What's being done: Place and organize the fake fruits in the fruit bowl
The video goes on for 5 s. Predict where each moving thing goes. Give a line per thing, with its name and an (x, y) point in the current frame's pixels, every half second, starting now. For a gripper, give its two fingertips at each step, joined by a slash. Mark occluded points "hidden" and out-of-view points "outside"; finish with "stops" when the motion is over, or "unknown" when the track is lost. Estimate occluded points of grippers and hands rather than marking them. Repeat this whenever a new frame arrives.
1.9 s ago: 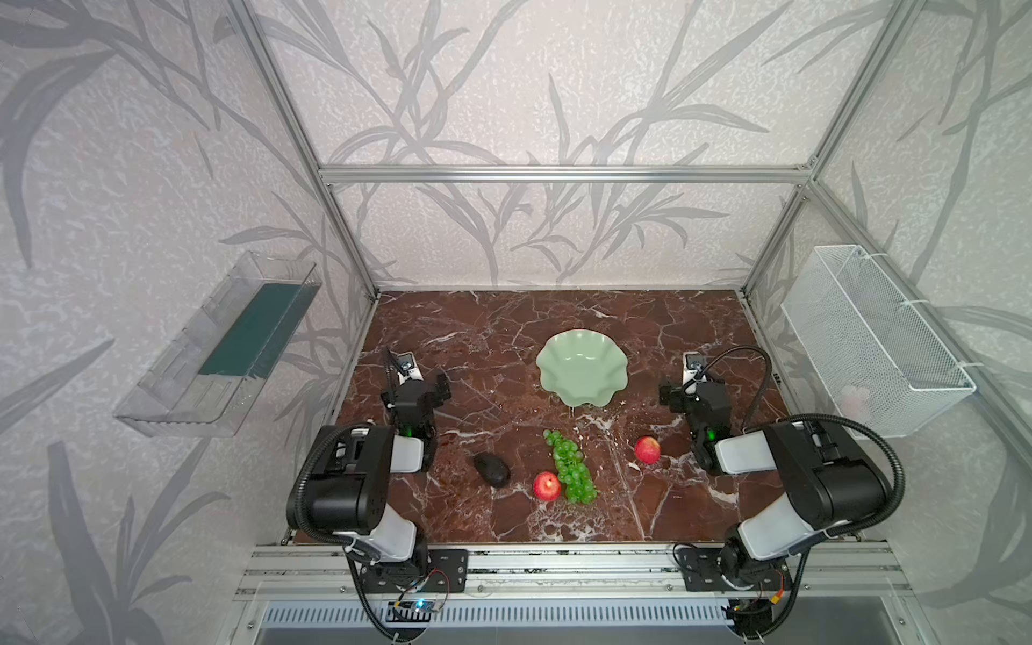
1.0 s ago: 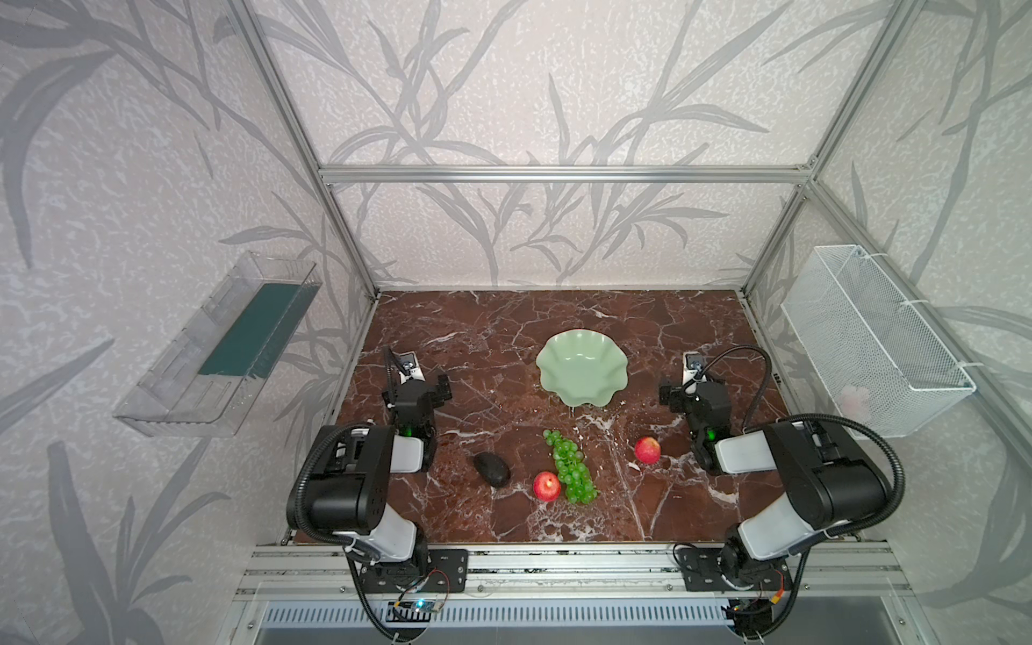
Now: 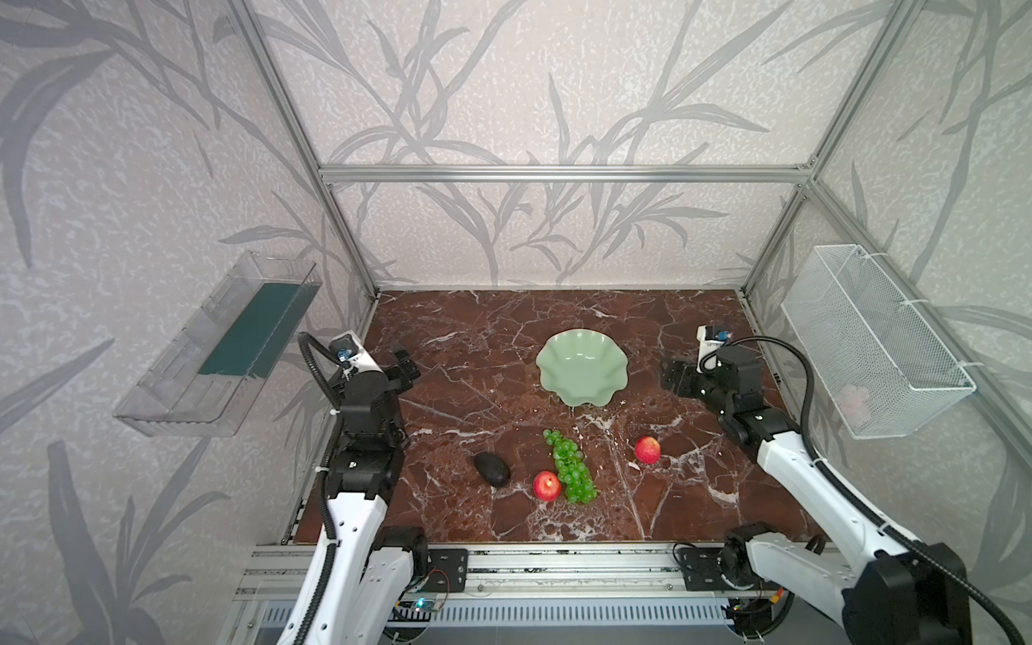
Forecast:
red apple: (647, 450) (647, 450) hidden hidden hidden (597, 366) hidden hidden hidden (568, 360) (568, 360)
robot's left gripper: (352, 362)/(397, 342) (371, 368)/(414, 354) (374, 368)/(417, 354) (374, 368)/(417, 353) (374, 368)/(417, 353) (374, 368)/(416, 353) (374, 368)/(416, 353) (373, 368)/(416, 353) (373, 368)/(416, 352) (428, 413)/(459, 397) (465, 470)/(496, 453)
robot's right gripper: (657, 363)/(689, 366) (640, 436)/(672, 437) (632, 443)/(661, 446) (636, 450)/(660, 452) (639, 446)/(658, 447) (605, 385)/(623, 382) (559, 362)/(575, 357) (559, 364)/(573, 360) (554, 363)/(579, 357) (572, 353)/(606, 345) (578, 377)/(608, 367)

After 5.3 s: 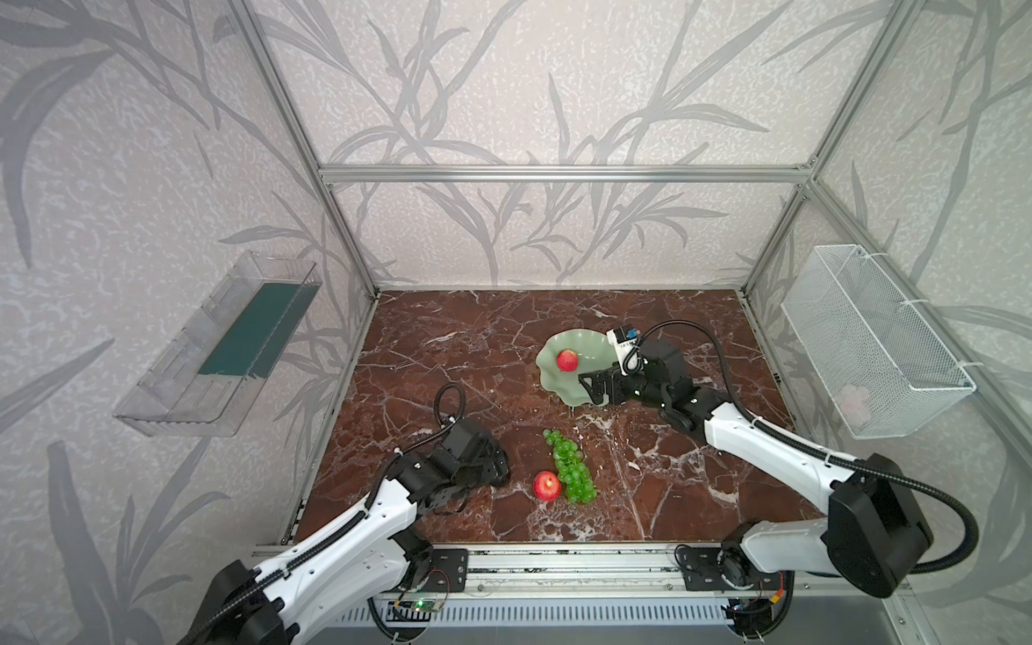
dark avocado: (492, 469) (493, 469) (496, 462) (517, 427) (563, 373) (584, 365) stops
robot's left gripper: (476, 476)/(507, 459) (483, 471)/(508, 457) (486, 460)/(504, 451) (509, 412)/(528, 406) (561, 358)/(580, 359) (581, 360)/(598, 362) (578, 364)/(595, 367) (576, 364)/(597, 367) (535, 319)/(565, 321) (408, 381)/(449, 366) (404, 390)/(444, 373)
robot's right gripper: (580, 377)/(610, 366) (584, 379)/(615, 368) (589, 380)/(620, 370) (601, 380)/(633, 372) (627, 391)/(661, 384) (630, 400)/(663, 394) (629, 402)/(662, 396) (628, 404)/(661, 399) (595, 425)/(623, 410) (544, 494)/(568, 467) (532, 505)/(554, 481)

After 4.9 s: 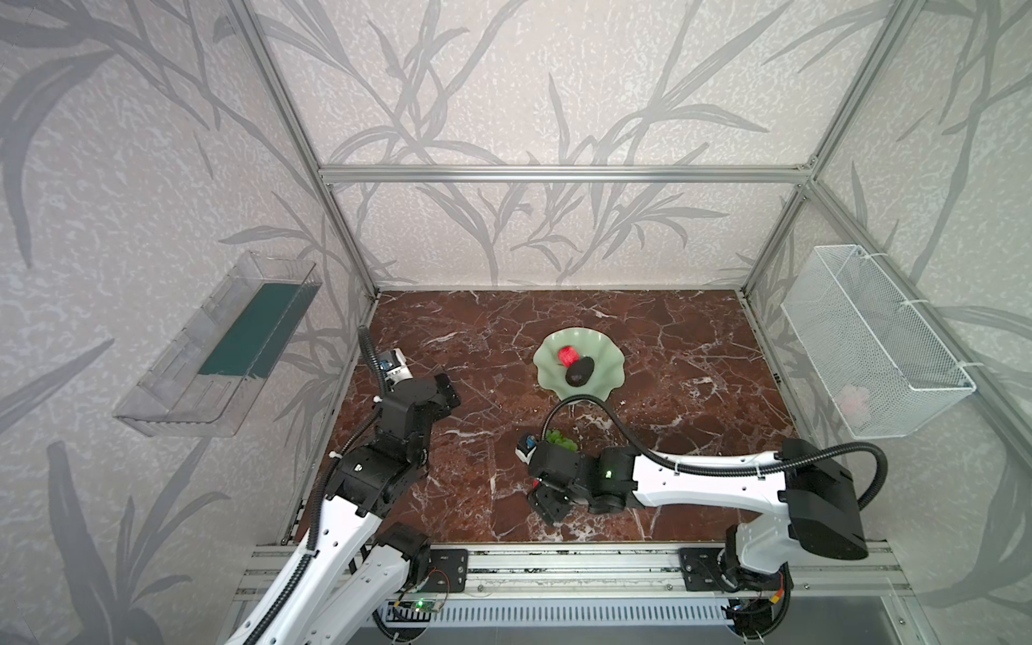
red apple: (547, 485) hidden hidden (555, 427) hidden hidden (601, 377) stops
robot's right gripper: (530, 504)/(552, 479) (532, 510)/(553, 486) (529, 507)/(544, 490) (543, 433)/(560, 419) (589, 375)/(606, 369) (588, 373)/(605, 369) (584, 367)/(610, 361) (562, 457)/(590, 430) (556, 459)/(587, 436) (554, 465)/(586, 447) (555, 465)/(577, 454)

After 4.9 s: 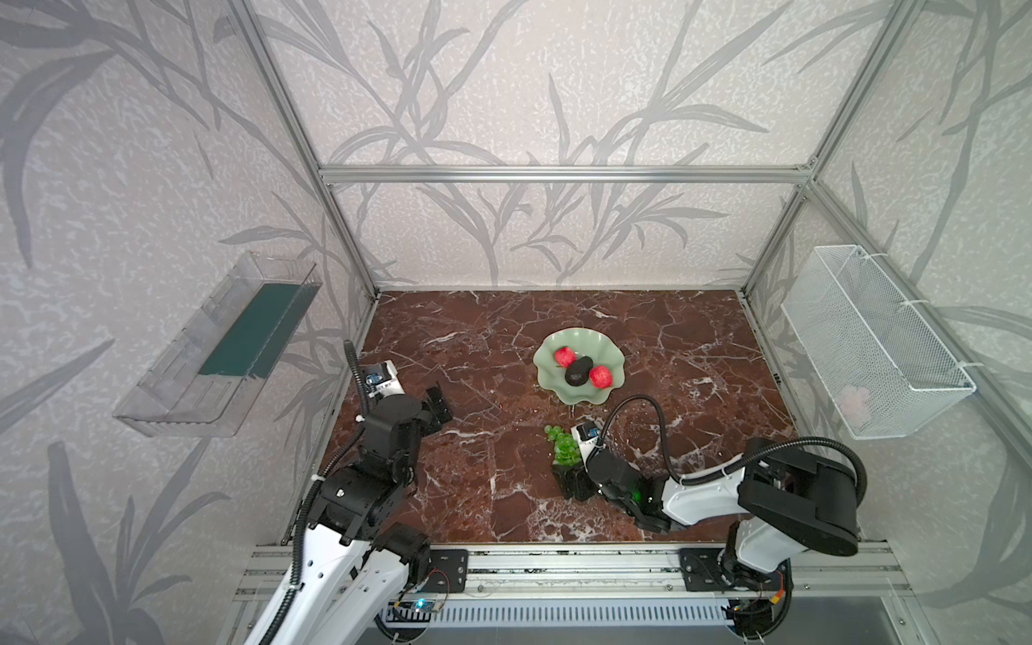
green grape bunch: (569, 461) (567, 459) (567, 448) (572, 403) (574, 372) (568, 377) stops
robot's right gripper: (553, 467)/(580, 453) (557, 460)/(571, 453) (553, 443)/(565, 436) (567, 391)/(578, 387) (560, 356)/(570, 353) (553, 368)/(564, 364) (545, 363)/(570, 352) (590, 356)/(622, 342) (664, 383)/(705, 380) (662, 384)/(701, 380) (660, 376)/(698, 371)

